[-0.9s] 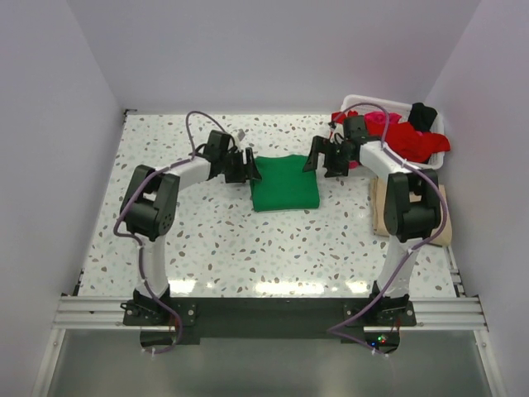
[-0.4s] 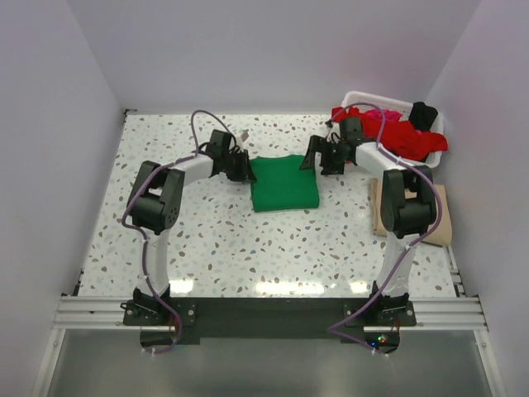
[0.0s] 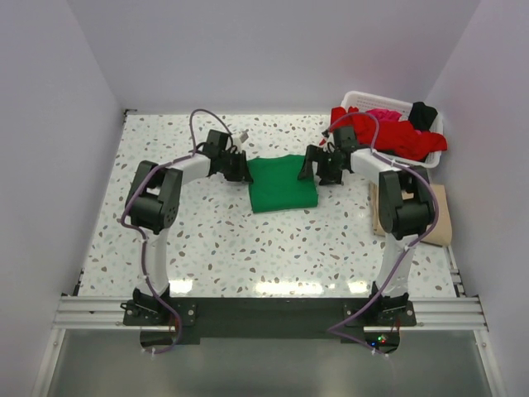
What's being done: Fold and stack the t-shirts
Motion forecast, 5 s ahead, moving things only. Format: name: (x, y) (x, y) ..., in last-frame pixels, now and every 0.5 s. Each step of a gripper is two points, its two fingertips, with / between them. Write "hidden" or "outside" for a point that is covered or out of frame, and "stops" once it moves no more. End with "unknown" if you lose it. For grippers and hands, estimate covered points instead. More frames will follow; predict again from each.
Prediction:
green folded t-shirt: (283, 184) (280, 184) (279, 183) (288, 194) (300, 203) (318, 203) (358, 201) (373, 202) (384, 200) (393, 197) (397, 200)
robot's left gripper: (251, 181)/(252, 181) (250, 182)/(250, 182) (248, 182)/(253, 182) (238, 179)/(246, 178) (236, 180)/(244, 179) stops
robot's right gripper: (298, 179)/(319, 184) (289, 180)/(304, 182) (296, 180)/(296, 180) (306, 188)/(307, 188) (322, 195)/(323, 195) (337, 186)/(338, 186) (366, 177)/(367, 177) (380, 179)/(381, 179) (396, 176)/(397, 176) (409, 174)/(410, 174) (418, 183)/(419, 183)

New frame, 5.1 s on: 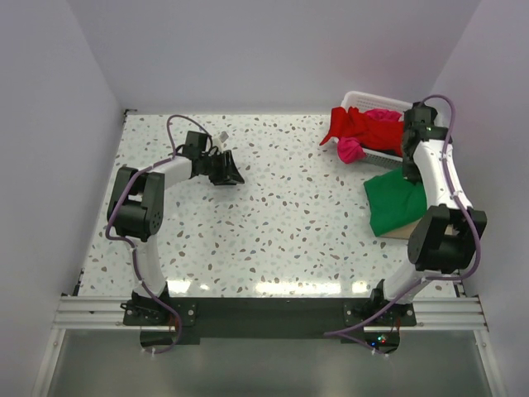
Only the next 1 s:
robot's left gripper: (237, 183)/(244, 181) (235, 178)/(243, 176) (222, 174)/(231, 173)
robot's right gripper: (421, 184)/(422, 184) (415, 181)/(447, 185) (334, 172)/(362, 174)

